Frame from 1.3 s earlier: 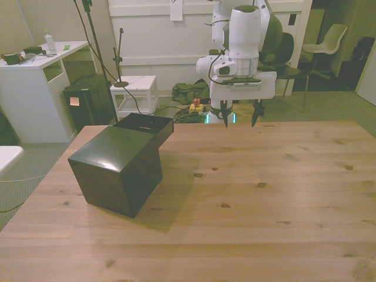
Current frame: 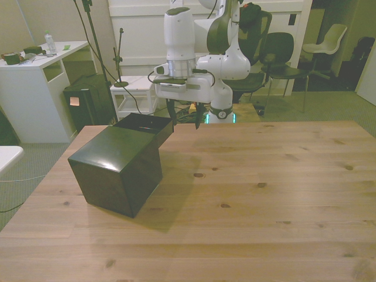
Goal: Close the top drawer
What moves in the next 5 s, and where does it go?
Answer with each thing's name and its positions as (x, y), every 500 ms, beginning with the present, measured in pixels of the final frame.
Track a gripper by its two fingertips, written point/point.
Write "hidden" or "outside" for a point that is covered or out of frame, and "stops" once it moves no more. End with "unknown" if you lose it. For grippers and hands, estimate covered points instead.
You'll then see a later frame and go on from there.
black top drawer: (142, 131) (142, 131) (142, 131) (142, 131) (140, 132) (137, 134) (134, 137) (125, 144) (119, 150) (116, 153) (115, 154)
gripper: (177, 123)/(197, 127) (167, 126)/(187, 130) (172, 128)/(189, 131) (175, 128)/(184, 130) (176, 128)/(176, 128) (164, 125)/(164, 125) (153, 124)/(153, 124) (145, 128)/(145, 128) (140, 133)/(140, 133) (139, 138)/(139, 138) (139, 138)/(139, 138)

